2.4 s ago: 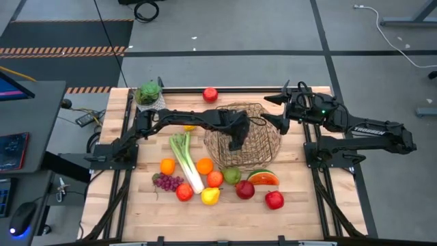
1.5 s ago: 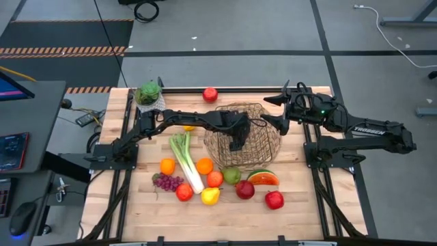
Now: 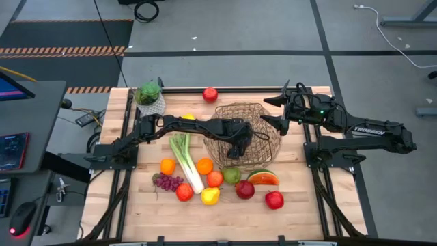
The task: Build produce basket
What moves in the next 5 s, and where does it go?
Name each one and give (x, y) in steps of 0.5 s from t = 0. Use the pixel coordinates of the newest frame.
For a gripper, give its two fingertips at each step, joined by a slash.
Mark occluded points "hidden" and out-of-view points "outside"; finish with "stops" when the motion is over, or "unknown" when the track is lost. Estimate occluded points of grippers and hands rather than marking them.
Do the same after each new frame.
robot's left gripper: (243, 133)/(241, 149) (241, 131)/(240, 147) (245, 129)/(243, 146) (244, 125)/(243, 143) (251, 127)/(250, 145) (247, 125)/(248, 142) (248, 124)/(249, 142) (251, 123)/(252, 141) (251, 123)/(251, 141) (249, 124)/(249, 142) (249, 126)/(248, 144)
robot's right gripper: (260, 115)/(263, 100) (260, 115)/(263, 100) (260, 115)/(263, 100) (263, 118)/(265, 103) (269, 121)/(278, 110) (260, 136)/(267, 124) (255, 131)/(264, 119) (254, 132)/(263, 119) (254, 132)/(263, 119) (253, 131)/(262, 117) (252, 130)/(260, 117)

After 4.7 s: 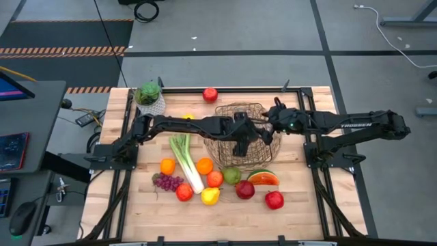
robot's left gripper: (249, 126)/(249, 144) (249, 126)/(248, 144) (252, 120)/(250, 138) (254, 119)/(253, 137) (253, 120)/(253, 138) (244, 121)/(244, 139) (241, 122)/(240, 140) (251, 121)/(251, 139) stops
robot's right gripper: (253, 128)/(261, 115) (250, 133)/(257, 120) (249, 134)/(256, 121) (250, 132)/(257, 119) (249, 131)/(256, 118) (249, 127)/(258, 116) (249, 132)/(256, 119) (245, 133)/(253, 120) (249, 130)/(257, 117) stops

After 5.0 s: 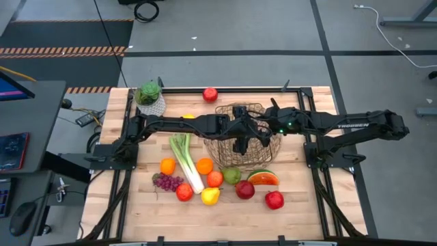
robot's left gripper: (251, 122)/(251, 141) (250, 125)/(249, 144) (239, 125)/(239, 144) (227, 124)/(226, 142) (232, 124)/(230, 143) (212, 122)/(212, 142) (192, 124)/(196, 143) (183, 121)/(191, 138) (182, 110)/(193, 122) (182, 99)/(194, 110) (191, 109)/(195, 125)
robot's right gripper: (248, 130)/(256, 117) (250, 128)/(259, 115) (253, 129)/(262, 116) (259, 124)/(268, 112) (262, 118)/(270, 105) (261, 108)/(270, 94) (258, 107)/(267, 91) (255, 108)/(263, 92) stops

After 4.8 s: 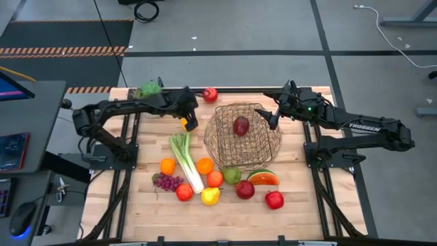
robot's left gripper: (189, 108)/(197, 122) (193, 113)/(195, 129) (189, 116)/(192, 131) (189, 113)/(191, 129) (188, 112)/(183, 127) (185, 115)/(174, 127) (188, 118)/(177, 130) (188, 120)/(177, 131) (187, 119)/(179, 129) (192, 106)/(187, 118) (214, 110)/(213, 125)

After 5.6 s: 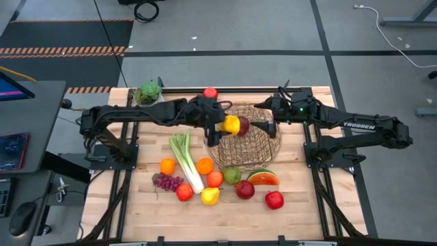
yellow bell pepper: (229, 125) (238, 122) (241, 131) (240, 134) (242, 129) (244, 128) (245, 129) (244, 127) (243, 125) (235, 106) (228, 107)
robot's left gripper: (230, 117)/(232, 132) (239, 115)/(238, 128) (245, 126)/(239, 137) (244, 129)/(236, 140) (245, 124)/(237, 139) (249, 121)/(240, 130) (251, 137)/(241, 136) (251, 148)/(241, 143) (249, 129)/(240, 133) (232, 90)/(233, 105) (222, 97)/(227, 112)
robot's right gripper: (251, 123)/(254, 108) (257, 131)/(259, 116) (259, 143)/(258, 126) (259, 143)/(258, 127) (258, 139)/(260, 123) (258, 133)/(262, 117) stops

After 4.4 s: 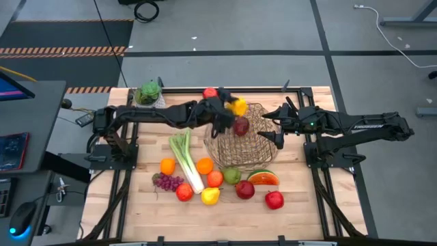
yellow bell pepper: (237, 107) (226, 103) (234, 122) (240, 135) (240, 152) (240, 152) (240, 152) (240, 152) (241, 140) (242, 134) (250, 128)
robot's left gripper: (238, 98)/(236, 112) (224, 95)/(229, 110) (232, 116)/(238, 130) (239, 129)/(243, 142) (242, 145)/(240, 157) (242, 146)/(239, 158) (242, 146)/(239, 158) (243, 145)/(239, 159) (247, 132)/(237, 145) (248, 132)/(237, 135) (254, 131)/(246, 127)

